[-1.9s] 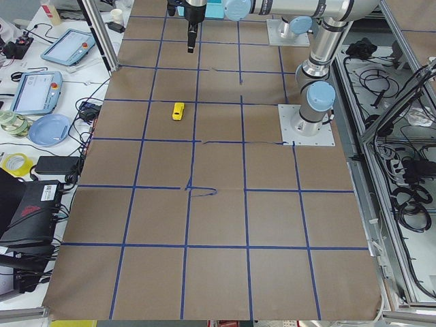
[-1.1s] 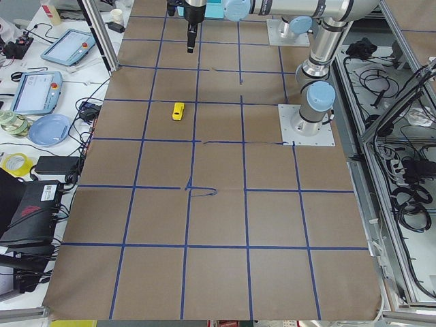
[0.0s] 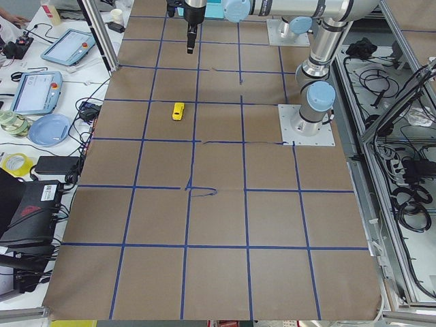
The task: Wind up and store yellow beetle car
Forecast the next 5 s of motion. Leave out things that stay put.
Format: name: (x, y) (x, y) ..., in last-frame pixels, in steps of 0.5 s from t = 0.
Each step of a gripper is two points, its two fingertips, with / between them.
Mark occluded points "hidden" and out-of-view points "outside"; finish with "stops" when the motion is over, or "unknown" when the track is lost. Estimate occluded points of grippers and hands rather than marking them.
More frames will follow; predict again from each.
robot's left gripper: (190, 54)/(191, 39) (190, 55)/(191, 40) (188, 58)/(191, 44) (182, 69)/(190, 56) (175, 83)/(188, 73) (170, 96)/(187, 92) (169, 103)/(186, 103) (170, 107)/(186, 108) (170, 107)/(186, 108) (171, 111)/(185, 111) (174, 111)/(182, 111)

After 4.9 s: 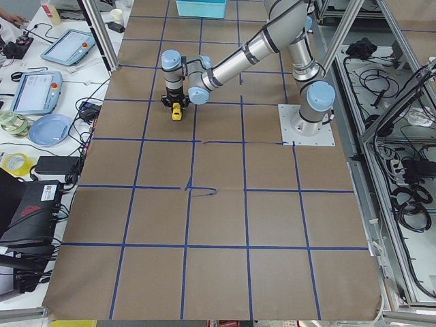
yellow beetle toy car: (177, 111) (177, 113) (177, 117) (177, 124) (178, 122) (180, 112) (181, 105) hidden hidden (184, 70) (184, 70)
robot's left gripper: (173, 111)/(182, 111) (174, 112)/(182, 112) (173, 117)/(182, 118) (173, 125)/(182, 125) (175, 132)/(183, 132) (170, 131)/(187, 131) (169, 128)/(186, 127) (167, 121)/(185, 121) (168, 115)/(186, 114) (171, 99)/(188, 96) (180, 67)/(195, 58)

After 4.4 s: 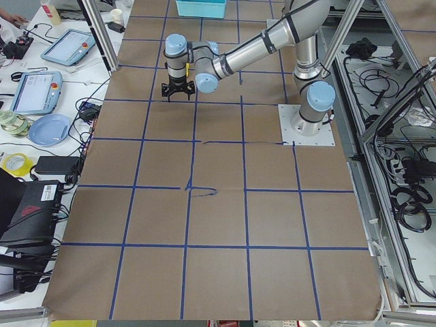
robot's left gripper: (170, 102)/(188, 99) (179, 69)/(194, 62) (193, 51)/(200, 39) (198, 49)/(201, 36) stops
robot's right gripper: outside outside (204, 3)/outside (199, 19)/(198, 9) (197, 40)/(191, 30) (198, 56)/(187, 49) (199, 56)/(183, 52) (195, 59)/(179, 59) (194, 63)/(179, 64) (194, 66)/(180, 67) (193, 68)/(180, 69)

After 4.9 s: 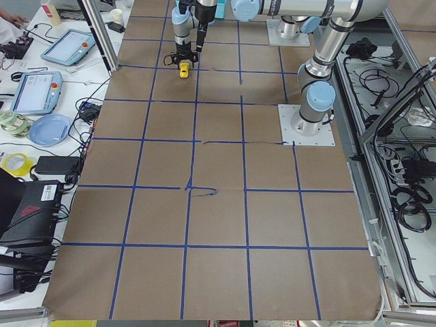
yellow beetle toy car: (184, 70) (182, 60) (180, 51) (178, 42) hidden hidden hidden hidden hidden hidden hidden
robot's right gripper: (193, 67)/(180, 69) (190, 69)/(183, 69) (188, 65)/(181, 65) (182, 36)/(175, 35) outside outside outside outside/(200, 0) outside outside outside

